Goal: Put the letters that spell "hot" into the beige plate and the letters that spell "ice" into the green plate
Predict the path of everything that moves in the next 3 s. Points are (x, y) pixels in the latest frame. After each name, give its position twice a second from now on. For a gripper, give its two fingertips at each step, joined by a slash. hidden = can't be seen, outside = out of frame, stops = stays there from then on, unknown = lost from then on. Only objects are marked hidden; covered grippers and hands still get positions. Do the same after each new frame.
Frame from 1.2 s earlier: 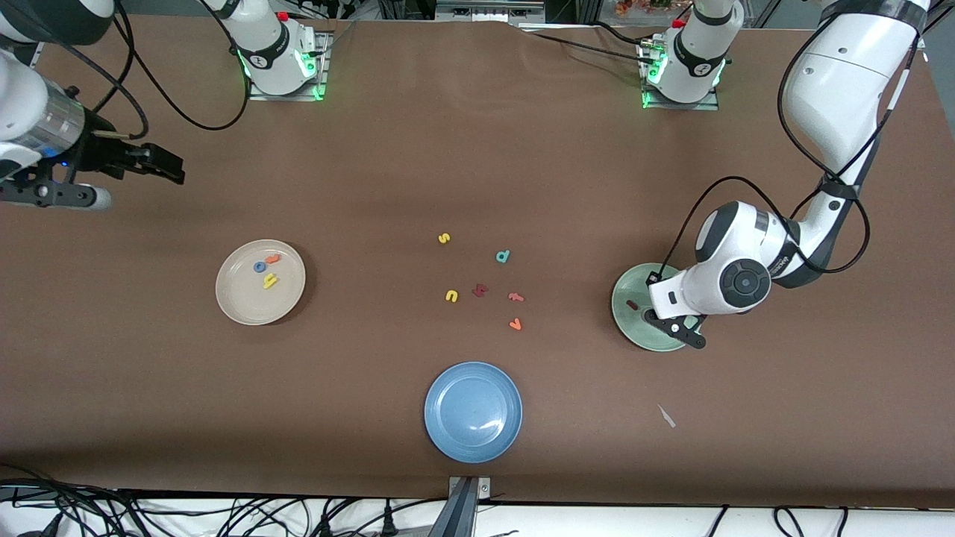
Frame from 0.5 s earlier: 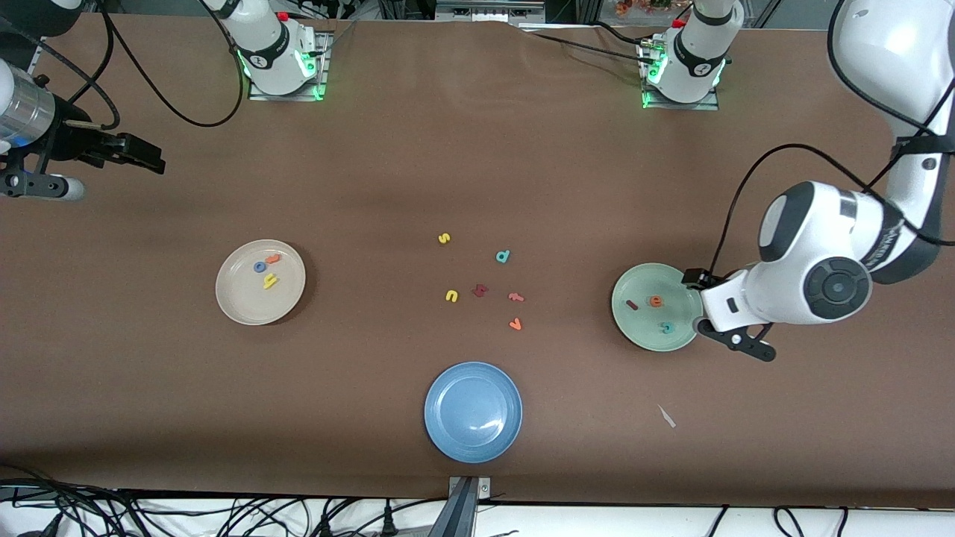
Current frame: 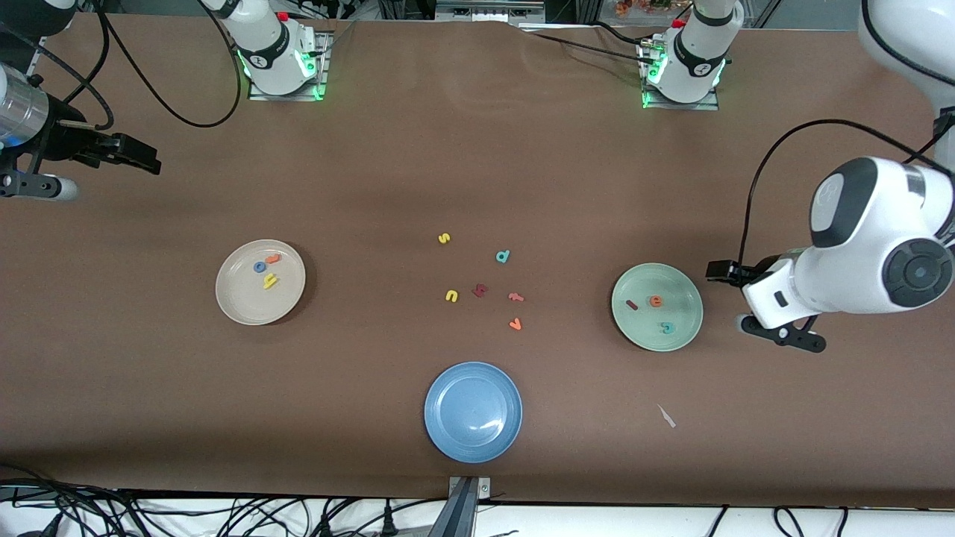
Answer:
robot's left gripper: (711, 275)/(757, 289) (735, 273)/(784, 282) (756, 258)/(808, 264) (761, 206)/(816, 213) (753, 206)/(808, 212) stops

